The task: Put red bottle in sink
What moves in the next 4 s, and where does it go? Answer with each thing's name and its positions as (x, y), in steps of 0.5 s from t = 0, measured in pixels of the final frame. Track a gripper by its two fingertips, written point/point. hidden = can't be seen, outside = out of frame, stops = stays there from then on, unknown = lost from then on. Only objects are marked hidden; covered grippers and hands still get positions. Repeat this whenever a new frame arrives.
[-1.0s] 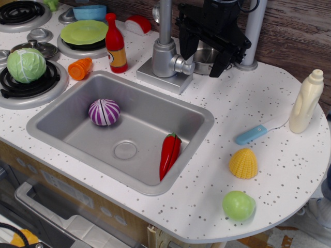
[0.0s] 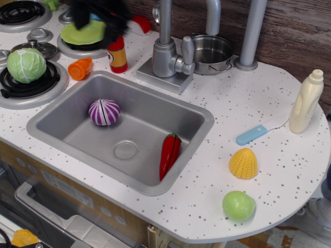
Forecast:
red bottle: (116, 47) (116, 47) (116, 47) (118, 46) (124, 48) (120, 51) (116, 59) (126, 86) (136, 113)
black gripper: (79, 28)/(108, 43) (72, 34)/(95, 50) (86, 32)/(105, 47) (98, 32)/(116, 45) (115, 33)/(131, 47) (111, 35)/(121, 44) (102, 34)/(113, 42) (115, 62)/(125, 71) (127, 90)/(138, 100)

